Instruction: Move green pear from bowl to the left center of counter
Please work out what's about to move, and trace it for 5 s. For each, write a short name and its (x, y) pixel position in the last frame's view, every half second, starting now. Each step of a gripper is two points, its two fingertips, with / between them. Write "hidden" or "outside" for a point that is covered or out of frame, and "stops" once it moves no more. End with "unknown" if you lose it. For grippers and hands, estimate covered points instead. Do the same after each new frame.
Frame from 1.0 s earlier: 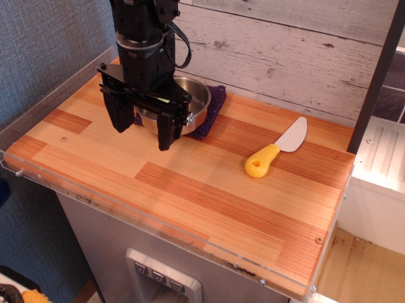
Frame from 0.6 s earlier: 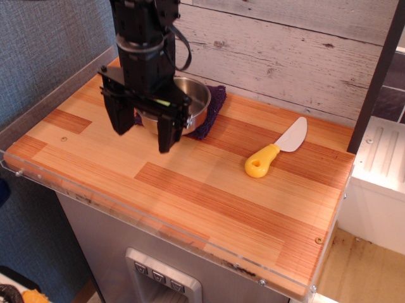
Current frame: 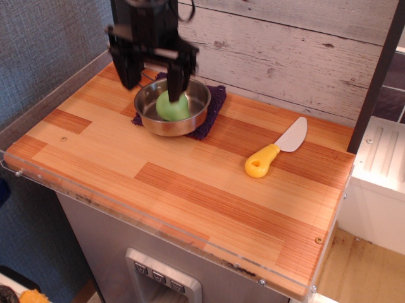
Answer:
green pear: (173, 107) (173, 107) (173, 107) (172, 107) (164, 106) (161, 92) (106, 77) (61, 93) (62, 116) (63, 121) (72, 119)
black robot gripper: (130, 88)/(174, 101) (129, 73)/(172, 82) (139, 97)/(181, 106) (144, 109)/(185, 117) (143, 114)/(180, 121) (139, 98)/(177, 104) (83, 80)/(121, 90) (41, 95)/(74, 105) (39, 112)/(73, 123) (39, 109)/(73, 122) (46, 70)/(85, 84)

